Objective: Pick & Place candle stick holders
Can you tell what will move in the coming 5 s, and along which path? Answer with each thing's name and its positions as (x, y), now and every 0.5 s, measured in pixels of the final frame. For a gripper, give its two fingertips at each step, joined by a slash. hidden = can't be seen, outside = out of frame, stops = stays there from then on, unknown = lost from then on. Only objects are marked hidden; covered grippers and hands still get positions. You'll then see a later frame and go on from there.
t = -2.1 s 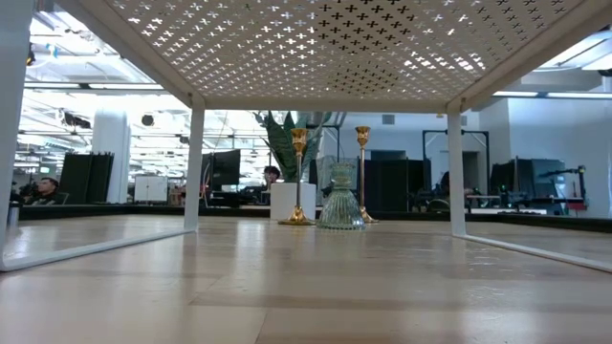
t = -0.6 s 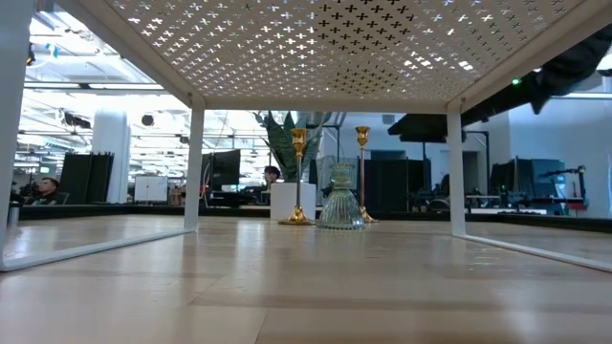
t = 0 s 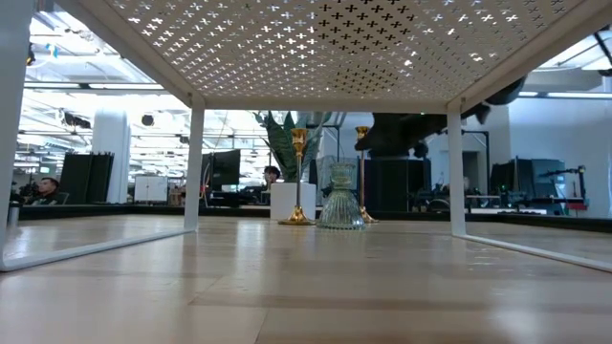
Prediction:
gold candlestick holder: (362, 175) (361, 175) (363, 175) (365, 171) (386, 105) hidden hidden hidden hidden hidden hidden
right gripper: (355, 147)/(368, 154) (348, 148)/(360, 154) (351, 153)/(360, 156) (355, 152)/(361, 153) (382, 82)/(388, 84) (394, 48)/(401, 50) (406, 14)/(413, 16) outside outside outside outside

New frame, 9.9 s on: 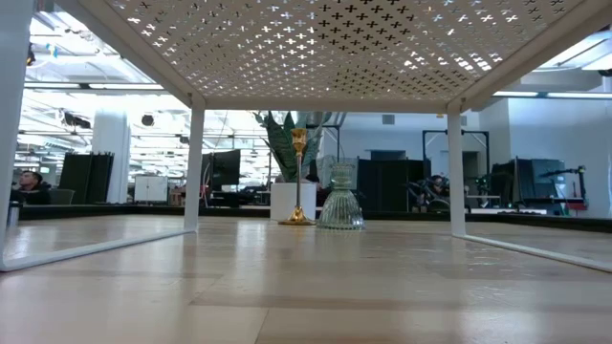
left gripper: (234, 67)/(230, 70) (246, 117)/(242, 118) (246, 147)/(242, 148) (259, 163)/(254, 164) (271, 179)/(267, 180) (284, 195)/(279, 196) (293, 198)/(288, 199) (297, 198)/(292, 199) (305, 192)/(300, 192) (306, 198)/(301, 199) (307, 206)/(300, 207)

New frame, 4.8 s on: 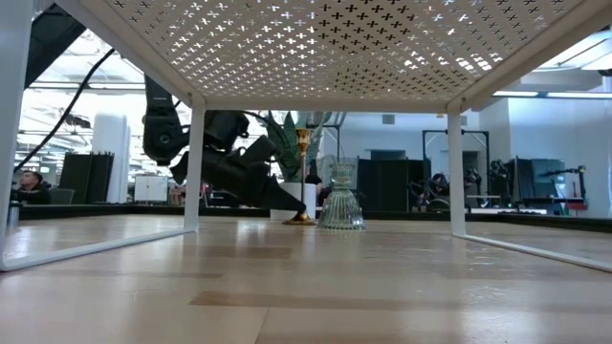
gold candlestick holder: (302, 177) (314, 177) stops
left gripper: (306, 207)/(301, 208) (307, 205)/(297, 205) (315, 196)/(300, 197) (325, 188)/(308, 190) (326, 194)/(310, 195) (320, 204)/(307, 204) (308, 189)/(293, 191) (314, 179)/(298, 182) (325, 183)/(309, 185) (330, 185)/(316, 186) (330, 184)/(318, 185)

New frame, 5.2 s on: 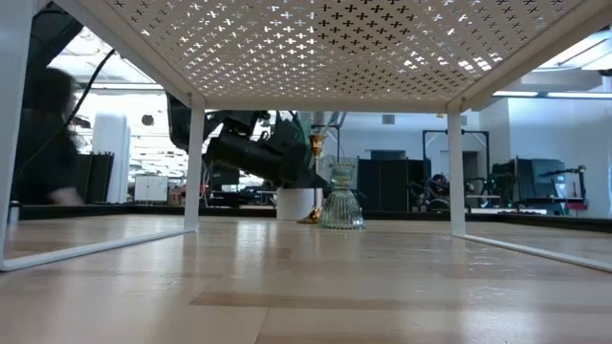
left gripper: (328, 184)/(318, 185) (305, 97)/(297, 99) (282, 33)/(274, 36) (273, 13)/(265, 16) stops

